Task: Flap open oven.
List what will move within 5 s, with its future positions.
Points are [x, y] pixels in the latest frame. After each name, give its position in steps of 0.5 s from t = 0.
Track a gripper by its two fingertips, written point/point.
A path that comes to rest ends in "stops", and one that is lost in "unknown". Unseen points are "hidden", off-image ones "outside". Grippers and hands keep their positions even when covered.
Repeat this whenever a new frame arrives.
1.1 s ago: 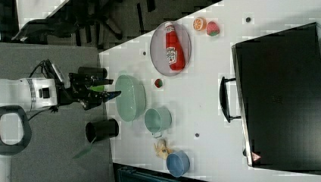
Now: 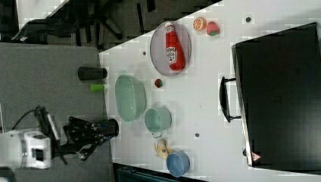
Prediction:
black robot gripper: [111, 124]/[115, 133] [139, 117]/[144, 124] [167, 110]/[172, 115] [194, 105]/[200, 107] [211, 104]/[216, 106] [227, 104]/[233, 105] [228, 104]/[233, 104] [225, 103]/[230, 103] [219, 102]/[222, 102] [213, 101]/[215, 102] [211, 101]/[213, 102]

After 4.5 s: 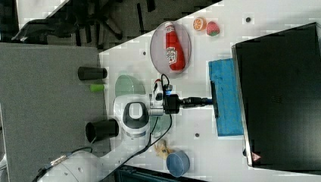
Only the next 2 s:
black robot gripper: [213, 101]/[215, 102] [211, 101]/[213, 102] [209, 102]/[212, 103] [177, 101]/[180, 103] [134, 99]/[136, 103]

